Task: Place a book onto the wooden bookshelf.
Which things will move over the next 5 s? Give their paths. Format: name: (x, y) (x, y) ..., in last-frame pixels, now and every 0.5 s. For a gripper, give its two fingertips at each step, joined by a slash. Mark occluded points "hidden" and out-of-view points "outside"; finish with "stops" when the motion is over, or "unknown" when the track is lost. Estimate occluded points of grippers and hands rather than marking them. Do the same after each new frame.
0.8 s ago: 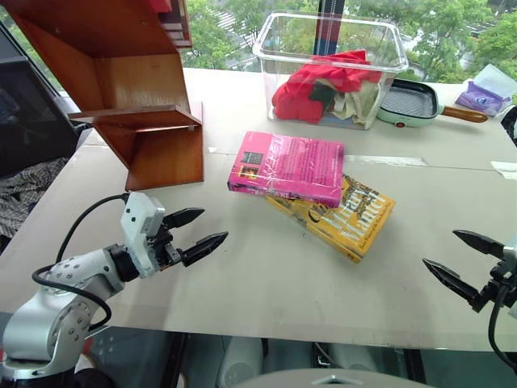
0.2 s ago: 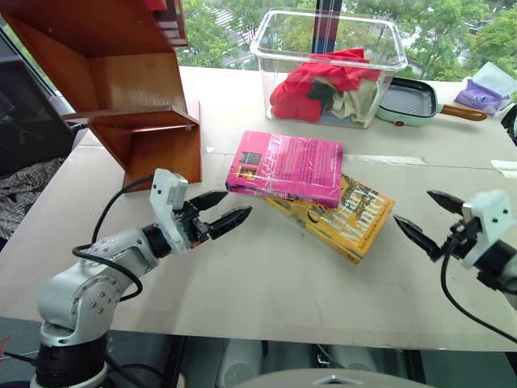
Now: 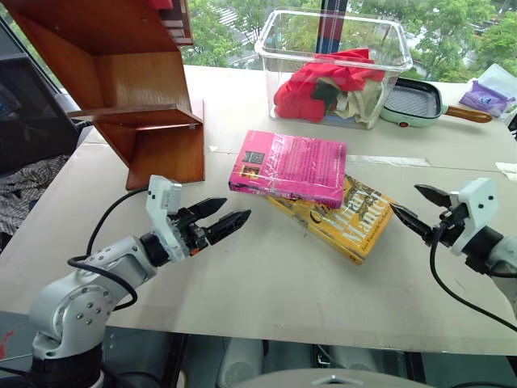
pink book: (288, 167) (287, 167) (280, 168) (277, 168) (278, 168) (281, 165) (280, 154) (279, 130) (284, 82) (217, 39) (132, 72)
left gripper: (227, 199)/(251, 211) (242, 201)/(247, 209) (246, 198)/(244, 205) (248, 182)/(245, 200) (254, 169)/(254, 193) (261, 164)/(262, 186) (260, 156)/(261, 174) (254, 135)/(255, 151) (244, 88)/(253, 105) (195, 28)/(204, 46) (121, 59)/(123, 78)
right gripper: (414, 185)/(390, 204) (362, 179)/(350, 190) (327, 185)/(323, 191) (360, 191)/(346, 222) (382, 202)/(365, 250) (388, 209)/(370, 260) (390, 205)/(370, 255) (396, 189)/(374, 236) (415, 161)/(393, 205) (418, 142)/(394, 184) (412, 139)/(388, 182)

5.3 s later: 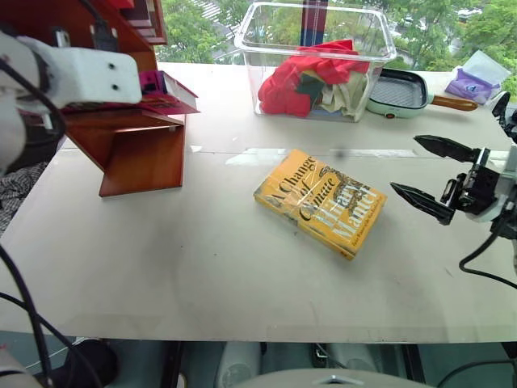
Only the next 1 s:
left gripper: (118, 87)/(120, 106) (144, 90)/(150, 135) (241, 99)/(258, 154)
right gripper: (414, 137)/(390, 183) (419, 137)/(399, 188) (433, 138)/(414, 187)

